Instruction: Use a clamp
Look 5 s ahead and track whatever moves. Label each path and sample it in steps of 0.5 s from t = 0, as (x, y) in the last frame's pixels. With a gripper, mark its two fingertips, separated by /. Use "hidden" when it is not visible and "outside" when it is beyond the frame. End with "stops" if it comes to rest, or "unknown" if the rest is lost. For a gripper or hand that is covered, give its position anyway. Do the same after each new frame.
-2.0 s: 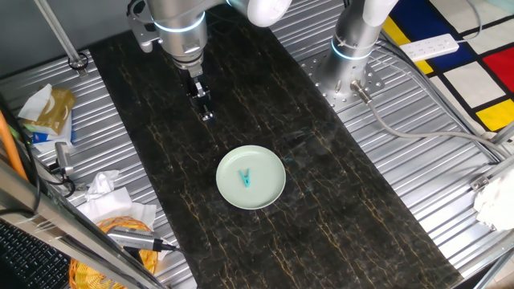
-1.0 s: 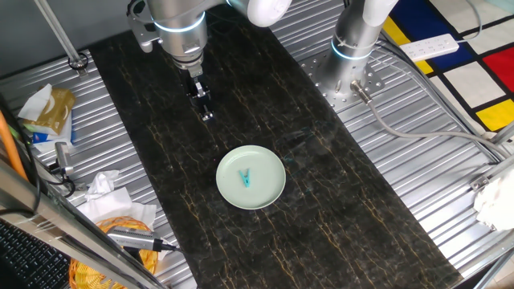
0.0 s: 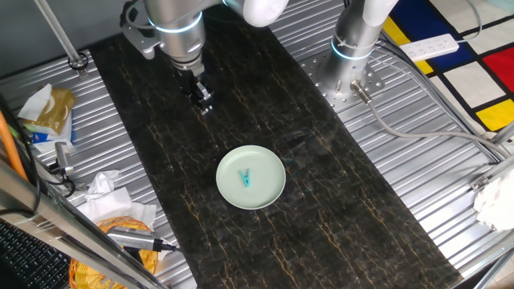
gripper: (204, 112)/(192, 100) (200, 107)/(199, 107) (200, 109)/(200, 109) (200, 109)/(200, 109) (201, 111)/(201, 111) (203, 116)/(203, 116) (202, 118)/(202, 118) (198, 126)/(198, 126) (194, 132)/(194, 132) stops

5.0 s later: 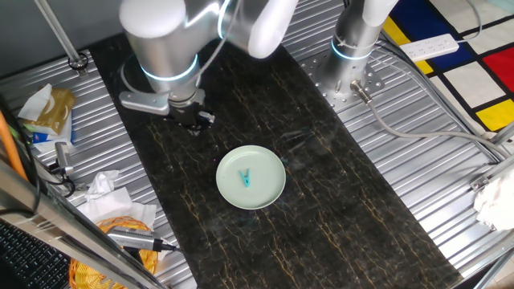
gripper: (194, 131)/(194, 131) (195, 131)/(195, 131) (195, 131)/(195, 131) (195, 130)/(195, 130) (194, 131)/(194, 131) (202, 138)/(202, 138) (222, 143)/(222, 143) (241, 157)/(235, 157) (245, 164)/(238, 165) stops

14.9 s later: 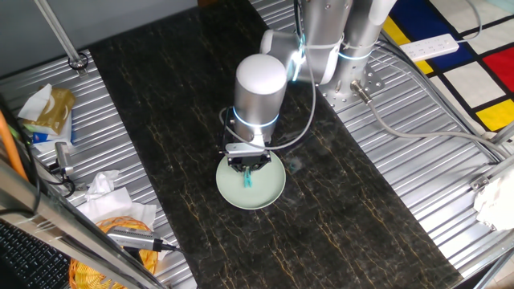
teal clothespin clamp: (247, 178) (248, 176) (250, 170) hidden hidden hidden (249, 173) (243, 171) (237, 168) (228, 158) (226, 155)
gripper: (249, 174)/(245, 174) (250, 170)/(246, 170) (252, 163)/(247, 164) (253, 159)/(249, 159) (252, 160)/(248, 160) (250, 164)/(245, 165) (247, 166)/(243, 168) (242, 170)/(239, 173) (232, 157)/(229, 159) (228, 153)/(224, 155) (227, 151)/(224, 153)

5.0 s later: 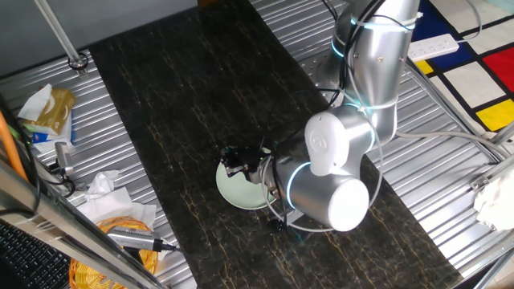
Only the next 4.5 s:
teal clothespin clamp: (226, 155) (227, 153) (228, 154) (228, 156) (221, 159) (215, 161) (213, 163) (210, 165) stops
gripper: (227, 151)/(224, 153) (228, 150)/(224, 152) (229, 150)/(224, 152) (229, 149)/(225, 151) (225, 150)/(220, 152) (215, 156)/(210, 158) (210, 156)/(206, 158) (210, 161)/(206, 163) stops

